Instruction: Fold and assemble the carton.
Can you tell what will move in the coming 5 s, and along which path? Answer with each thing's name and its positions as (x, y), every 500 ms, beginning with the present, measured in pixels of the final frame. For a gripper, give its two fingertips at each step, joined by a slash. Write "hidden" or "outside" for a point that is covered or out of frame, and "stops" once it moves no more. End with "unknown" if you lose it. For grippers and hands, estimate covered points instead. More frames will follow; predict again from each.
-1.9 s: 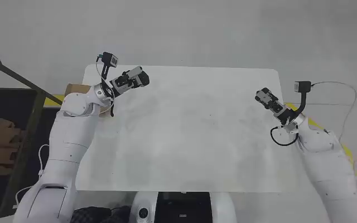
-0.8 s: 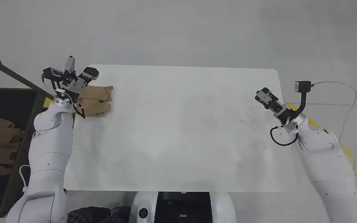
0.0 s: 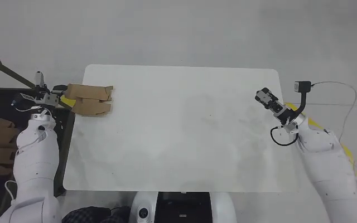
brown cardboard carton: (90, 100) (90, 100) (90, 100) (90, 100) (90, 98) (73, 88) (78, 75) (107, 66) (146, 73) (177, 84) (188, 95)
robot's left gripper: (63, 85)/(37, 72) (48, 101)/(22, 88) (64, 104)/(46, 86) (73, 101)/(61, 81) (73, 91)/(70, 85) (51, 79)/(50, 78) (55, 60)/(55, 59) (90, 43)/(89, 42) (141, 44)/(140, 44) (179, 58)/(179, 58) (194, 71)/(194, 71)

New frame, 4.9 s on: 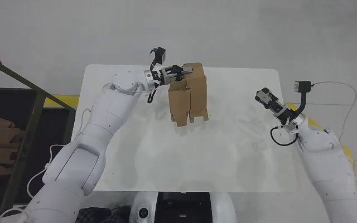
brown cardboard carton: (188, 95) (188, 96) (189, 97) (192, 105) (198, 111) (198, 110) (198, 109) (203, 105) (216, 96) (222, 91) (223, 89)
robot's left gripper: (193, 70)/(193, 70) (193, 71)/(193, 71) (194, 72)/(194, 72) (200, 80)/(200, 80) (209, 87)/(209, 86) (208, 87)/(208, 87) (207, 85)/(207, 84) (199, 85)/(204, 69) (189, 84)/(192, 67) (197, 90)/(204, 78) (205, 89)/(210, 83)
robot's right gripper: (258, 93)/(257, 90) (258, 93)/(257, 90) (252, 97)/(252, 95) (227, 113)/(226, 109) (214, 121)/(210, 118) (207, 121)/(204, 120) (206, 121)/(206, 121) (207, 120)/(207, 120) (225, 105)/(225, 105) (220, 103)/(220, 103) (222, 100)/(221, 100)

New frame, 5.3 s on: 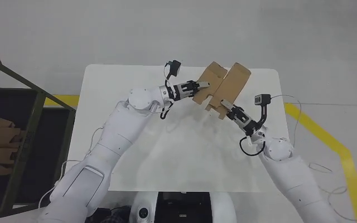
brown cardboard carton: (221, 89) (210, 90) (204, 108) (206, 109) (213, 101) (214, 98) (216, 95) (214, 92) (209, 94) (205, 101) (206, 102)
robot's left gripper: (209, 84)/(209, 84) (198, 84)/(198, 84) (194, 100)/(194, 100) (196, 102)/(196, 102) (192, 95)/(194, 90) (191, 89)/(192, 75) (196, 88)/(200, 76) (201, 82)/(202, 82) (193, 82)/(193, 82) (192, 88)/(192, 88) (193, 91)/(193, 91)
robot's right gripper: (222, 100)/(221, 100) (238, 102)/(227, 105) (233, 110)/(222, 114) (219, 114)/(215, 116) (222, 109)/(222, 109) (226, 102)/(226, 103) (223, 103)/(222, 103) (222, 103)/(222, 103) (253, 96)/(237, 101) (237, 104)/(222, 110) (222, 110)/(216, 113)

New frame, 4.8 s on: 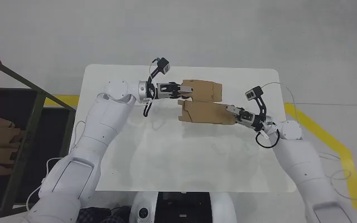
robot's left gripper: (193, 90)/(193, 90) (192, 91)/(192, 91) (190, 91)/(191, 86) (185, 93)/(184, 82) (188, 93)/(187, 83) (190, 92)/(190, 82) (191, 92)/(195, 83) (192, 92)/(198, 86) (193, 89)/(200, 88) (194, 94)/(201, 92) (198, 93)/(200, 93)
robot's right gripper: (229, 107)/(218, 113) (217, 112)/(216, 112) (219, 111)/(219, 111) (224, 110)/(224, 110) (224, 112)/(224, 112) (222, 115)/(222, 115) stops

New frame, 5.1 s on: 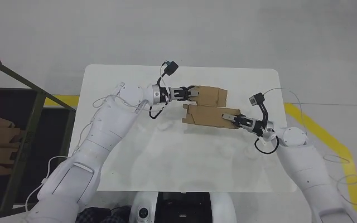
brown cardboard carton: (210, 108) (202, 104) (202, 106) (203, 110) (206, 113) (209, 113) (211, 113) (211, 114) (210, 114) (210, 116) (212, 114)
robot's left gripper: (199, 93)/(199, 93) (198, 91)/(198, 91) (199, 95)/(199, 95) (200, 98)/(200, 98) (202, 102)/(202, 102) (203, 102)/(203, 102) (202, 102)/(202, 102) (195, 101)/(198, 96) (199, 103)/(199, 99) (206, 105)/(209, 101) (204, 102)/(207, 96)
robot's right gripper: (222, 115)/(222, 115) (234, 109)/(230, 111) (236, 110)/(227, 111) (227, 109)/(220, 111) (220, 105)/(214, 108) (217, 104)/(214, 106) (214, 106)/(214, 106) (215, 106)/(214, 106) (213, 106)/(213, 106) stops

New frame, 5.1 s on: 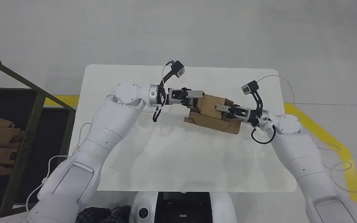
brown cardboard carton: (213, 114) (214, 114) (214, 114) (214, 114) (217, 108) (219, 104) (220, 100) (220, 96) (219, 92) (220, 93) (221, 95)
robot's left gripper: (202, 101)/(203, 94) (198, 100)/(198, 91) (197, 100)/(199, 90) (197, 98)/(198, 88) (199, 103)/(201, 94) (203, 106)/(206, 98) (205, 106)/(207, 97) (207, 108)/(210, 99) (207, 104)/(210, 94) (204, 103)/(206, 93) (192, 97)/(191, 84)
robot's right gripper: (215, 107)/(215, 107) (215, 109)/(215, 109) (210, 118)/(210, 118) (213, 113)/(213, 113) (220, 102)/(220, 102) (221, 96)/(221, 96) (223, 92)/(223, 92) (223, 89)/(223, 89) (220, 93)/(220, 93) (224, 89)/(224, 89) (224, 93)/(224, 93)

